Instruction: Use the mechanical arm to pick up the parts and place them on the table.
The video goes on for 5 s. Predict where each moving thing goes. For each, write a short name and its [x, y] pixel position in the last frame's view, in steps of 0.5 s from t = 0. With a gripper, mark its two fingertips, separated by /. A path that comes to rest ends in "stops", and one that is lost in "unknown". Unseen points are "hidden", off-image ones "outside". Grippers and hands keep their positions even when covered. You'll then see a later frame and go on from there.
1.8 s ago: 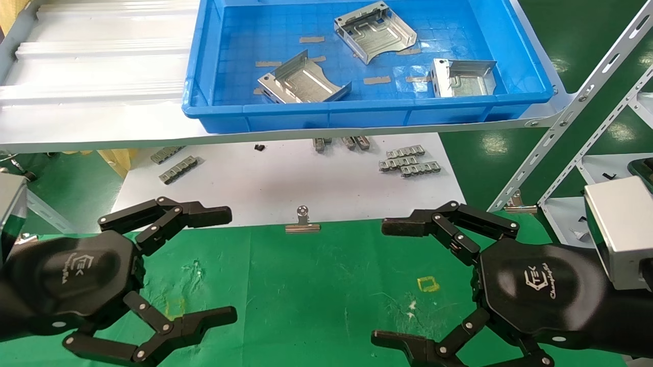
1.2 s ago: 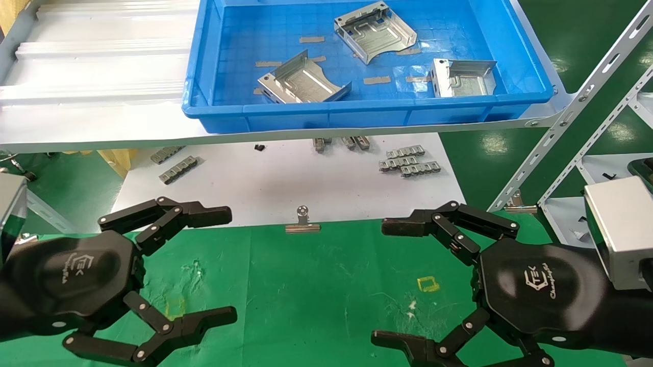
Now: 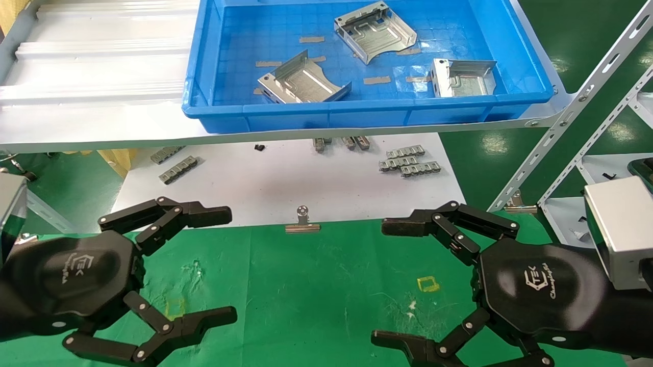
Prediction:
left gripper: [231, 215]/[236, 314] [231, 215]/[236, 314] [231, 215]/[236, 314] [231, 215]/[236, 314] [231, 215]/[236, 314] [231, 215]/[236, 314] [232, 217]/[238, 312] [241, 224]/[246, 297] [246, 238]/[249, 277] [250, 250]/[251, 261] [250, 251]/[251, 260]
right gripper: [383, 226]/[372, 337] [383, 226]/[372, 337] [383, 226]/[372, 337] [383, 226]/[372, 337] [383, 226]/[372, 337] [383, 226]/[372, 337] [383, 226]/[372, 337] [383, 226]/[372, 337] [387, 126]/[360, 209] [389, 26]/[345, 77] [379, 26]/[337, 61]

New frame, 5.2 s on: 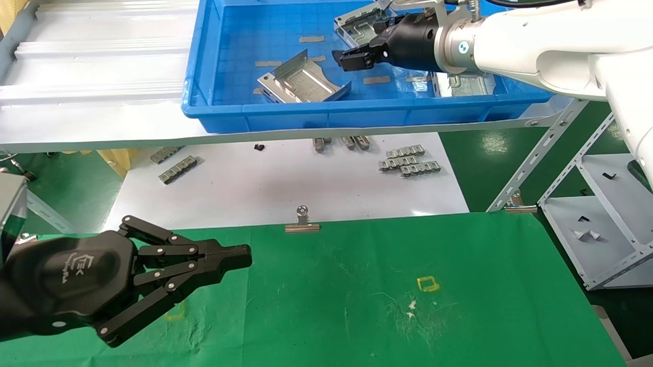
silver sheet-metal bracket: [374, 32] [374, 32] [371, 34] [369, 36] hidden [382, 42] [400, 141] [418, 241] [429, 281] [431, 278] [430, 272]
left gripper: [250, 251]/[251, 260] [250, 248]/[252, 264] [246, 232]/[251, 284] [236, 219]/[241, 306] [231, 215]/[236, 314] stops
right gripper: [374, 26]/[334, 55] [363, 31]/[332, 45] [351, 36]/[334, 43] [351, 31]/[345, 33] [367, 11]/[361, 12] [365, 74]/[363, 80] [391, 172]/[390, 177] [417, 271]/[416, 275] [432, 309]/[431, 313] [431, 285]/[432, 304] [424, 247]/[428, 292]

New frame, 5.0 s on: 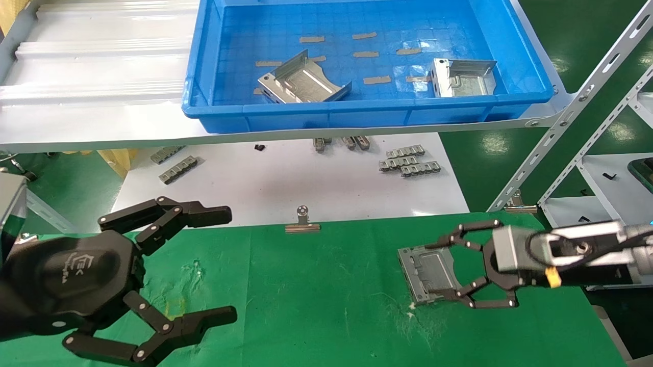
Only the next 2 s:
right gripper: [424, 247]/[428, 292] [426, 224]/[428, 287] [403, 219]/[398, 288] [387, 220]/[379, 297] [381, 222]/[371, 311]

